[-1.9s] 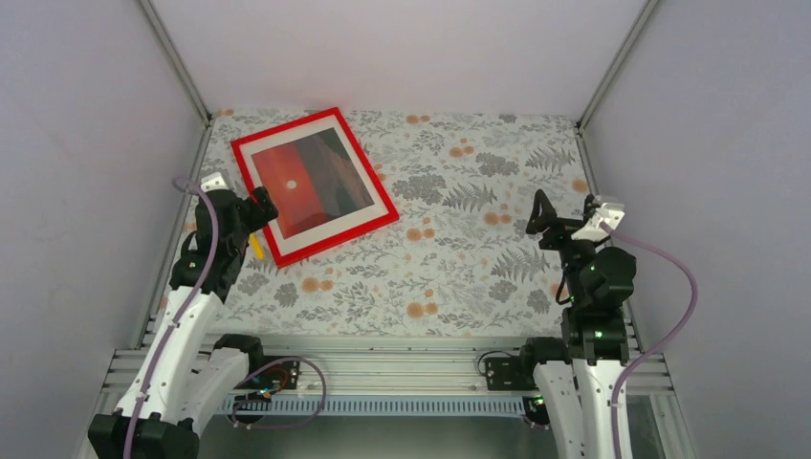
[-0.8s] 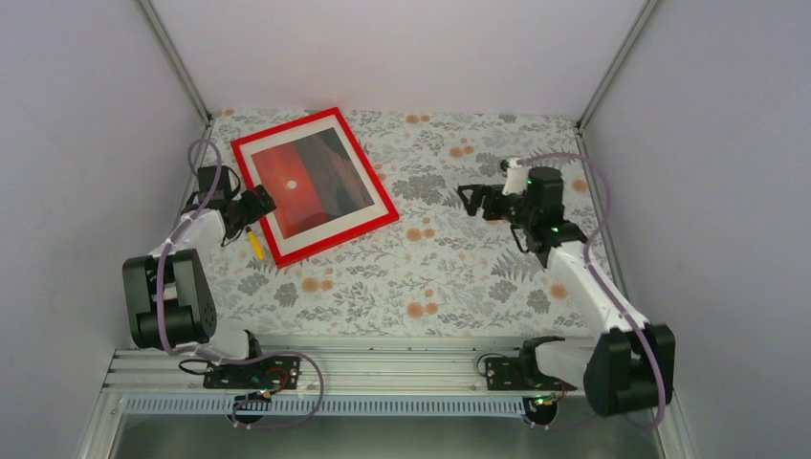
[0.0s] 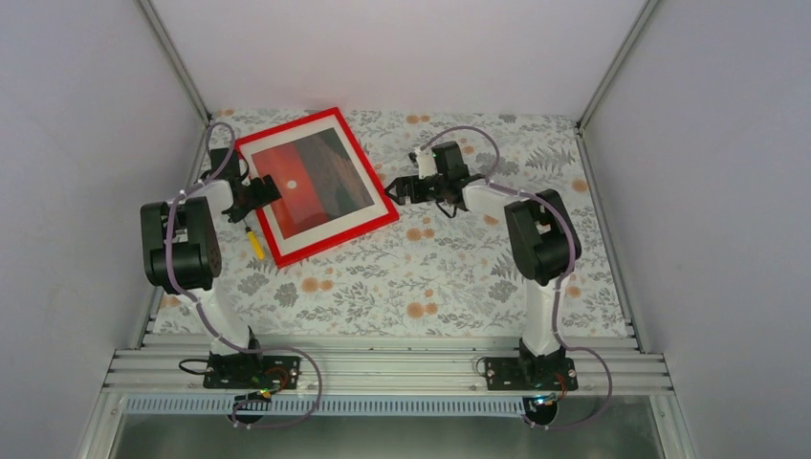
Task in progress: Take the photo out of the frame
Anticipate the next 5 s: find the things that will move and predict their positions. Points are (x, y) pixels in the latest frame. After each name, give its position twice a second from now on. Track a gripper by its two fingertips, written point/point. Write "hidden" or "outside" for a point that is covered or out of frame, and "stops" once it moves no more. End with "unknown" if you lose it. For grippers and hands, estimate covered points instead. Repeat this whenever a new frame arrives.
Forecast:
red picture frame with sunset photo: (310, 183) (322, 180) (367, 194) (396, 203) (404, 205) (404, 205) (404, 205) (410, 204) stops
robot's left gripper: (250, 209)/(279, 192) (267, 204)/(297, 191) (302, 202)/(333, 195) (346, 183)/(377, 182) (306, 195)/(339, 186) (318, 252)/(347, 239) (332, 258)/(358, 244) (336, 241)/(363, 228) (330, 206)/(361, 197) (333, 196)/(364, 188) (311, 220)/(345, 213)
robot's right gripper: (385, 192)/(410, 188) (376, 201)/(398, 198) (401, 237)/(426, 234) (410, 278)/(436, 275) (433, 224)/(464, 224) (457, 154)/(486, 157) (458, 156)/(482, 158) (466, 173)/(491, 174) (471, 201)/(498, 205) (473, 215)/(501, 222) (468, 212)/(500, 216)

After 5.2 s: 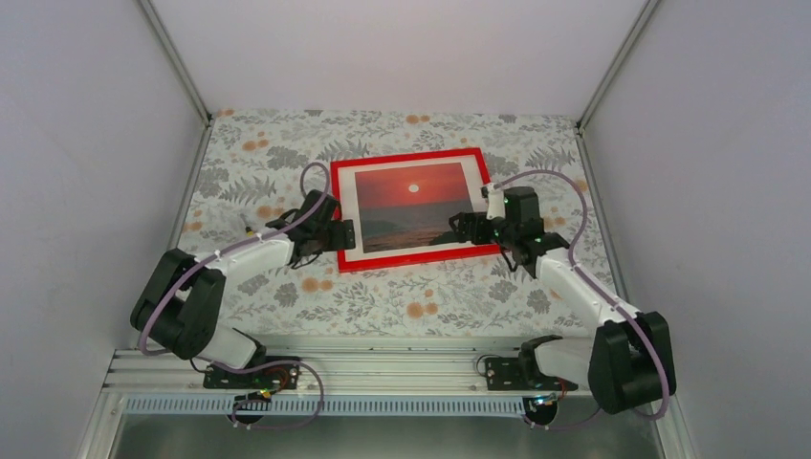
red picture frame with sunset photo: (414, 205) (414, 205) (414, 205) (414, 208) (413, 202) (409, 205) (409, 206) (412, 206) (414, 201) (406, 188) (382, 159)
robot's left gripper: (319, 237)/(353, 234) (329, 246)/(348, 244) (336, 247)/(347, 246) (334, 243)/(341, 243) (330, 227)/(338, 227) (324, 228)/(331, 228) (324, 227)/(331, 228) (324, 224)/(331, 225) (310, 203)/(328, 203) (260, 199)/(299, 192) (241, 214)/(277, 205)
robot's right gripper: (450, 220)/(482, 219) (428, 239)/(459, 232) (414, 254)/(446, 242) (398, 269)/(428, 248) (394, 283)/(419, 254) (400, 266)/(413, 245) (397, 260)/(404, 244) (398, 251)/(400, 245) (402, 240)/(404, 235) (389, 214)/(393, 208) (386, 182)/(393, 178)

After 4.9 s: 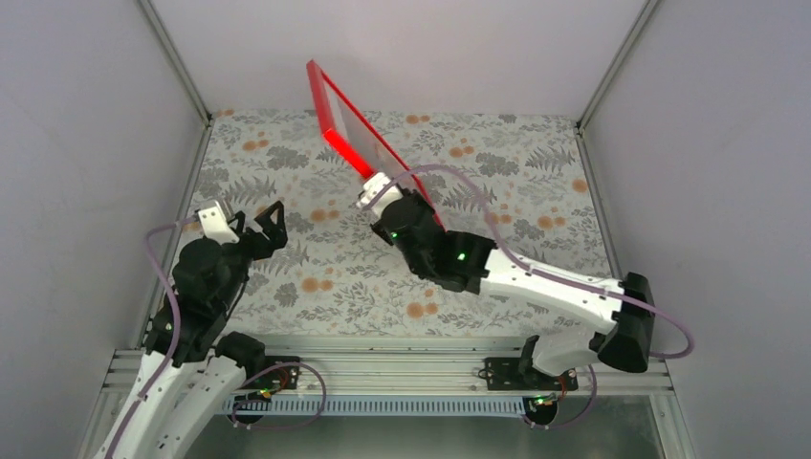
red picture frame with sunset photo: (379, 160) (399, 151) (400, 182) (408, 201) (402, 213) (397, 219) stops
robot's left gripper: (243, 213)/(280, 203) (246, 215)/(281, 209) (275, 231)/(305, 224) (289, 246)/(318, 232) (311, 265)/(335, 248) (327, 263)/(338, 252) (331, 265)/(338, 256) (334, 266)/(341, 258) (331, 268)/(339, 259) (327, 262)/(344, 249) (325, 252)/(349, 240)
robot's right gripper: (384, 189)/(391, 184) (412, 179)/(419, 178) (428, 204)/(432, 205) (443, 225)/(444, 228) (438, 233)/(438, 237) (433, 242)/(435, 248) (428, 241)/(441, 256) (442, 228)/(467, 240) (464, 185)/(494, 194) (457, 187)/(487, 190) (457, 202)/(486, 205)

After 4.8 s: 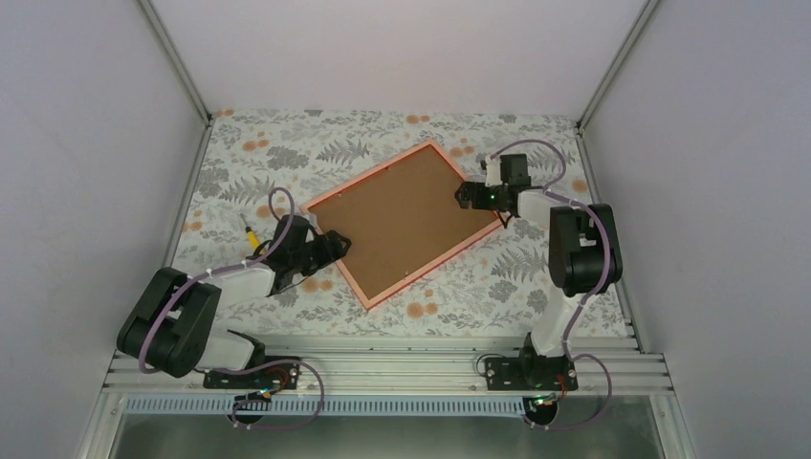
red picture frame with sunset photo: (402, 217) (396, 225) (391, 230) stops
yellow-handled screwdriver: (252, 240) (252, 240) (252, 240) (252, 240) (252, 240) (252, 240) (286, 233) (329, 225) (373, 216) (414, 232) (427, 237)
robot's left gripper: (328, 255)/(349, 243) (315, 245)/(344, 233) (293, 246)/(327, 234) (246, 245)/(281, 228) (246, 251)/(274, 237) (252, 249)/(270, 241) (259, 244)/(265, 241) (286, 216)/(292, 215) (362, 227)/(368, 229) (407, 248)/(412, 251) (420, 252)/(424, 255)
robot's right gripper: (457, 195)/(486, 197) (459, 220)/(487, 225) (455, 237)/(482, 243) (450, 238)/(477, 241) (451, 237)/(479, 240) (450, 237)/(479, 240) (443, 245)/(471, 247) (442, 244)/(471, 244) (428, 238)/(450, 235) (417, 236)/(430, 236) (419, 233)/(426, 233)

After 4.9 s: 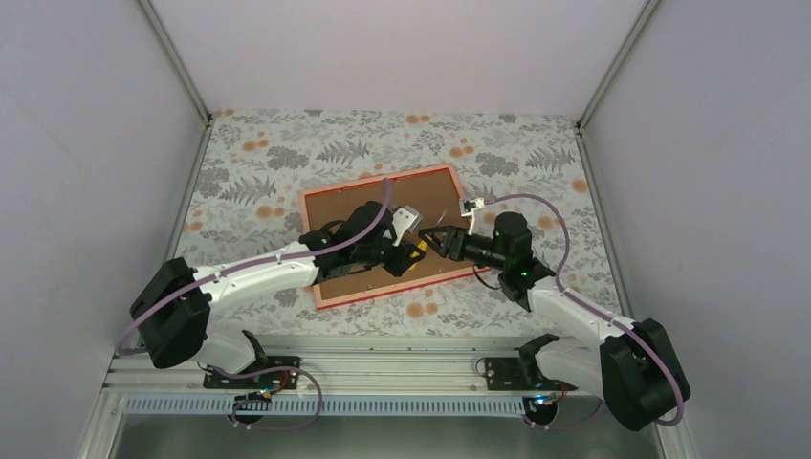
red picture frame with sunset photo: (389, 231) (389, 231) (389, 231) (389, 231) (389, 231) (389, 231) (389, 231) (388, 231) (378, 233) (360, 237) (359, 237)
yellow-handled screwdriver: (427, 237) (428, 238) (430, 242) (429, 242) (427, 243) (412, 240) (398, 242) (398, 245) (402, 247) (404, 249) (415, 243)
robot's left gripper: (419, 252)/(424, 255) (421, 252)/(426, 255) (414, 248)/(430, 259) (418, 245)/(430, 253) (424, 249)/(428, 252) (409, 247)/(413, 250) (391, 251)/(395, 253) (393, 254)/(397, 257) (395, 258)/(399, 261) (398, 258)/(402, 261) (406, 252)/(410, 254)
robot's right gripper: (419, 232)/(426, 233) (422, 234)/(423, 234) (425, 236)/(425, 236) (423, 236)/(423, 237) (422, 237)/(422, 238) (427, 217)/(436, 222) (454, 215)/(472, 222) (457, 222)/(478, 228) (453, 229)/(471, 233) (430, 249)/(445, 250) (437, 250)/(450, 251)

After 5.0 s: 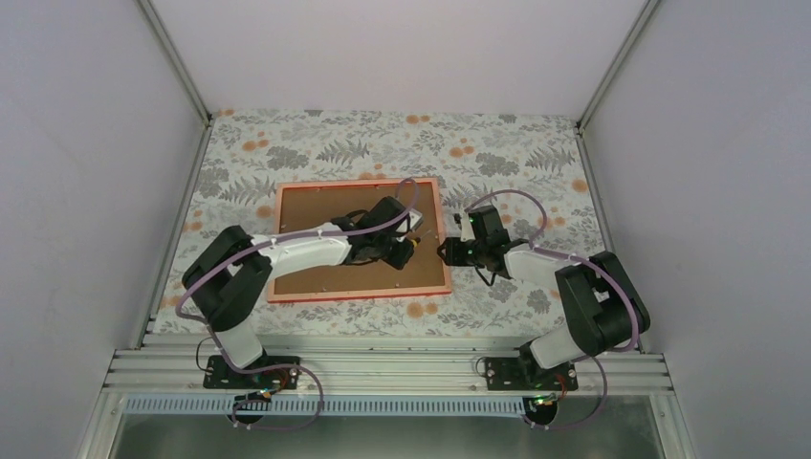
yellow-handled screwdriver: (416, 242) (420, 234) (423, 231) (426, 231) (428, 235) (427, 238) (426, 241) (426, 237) (426, 232) stops

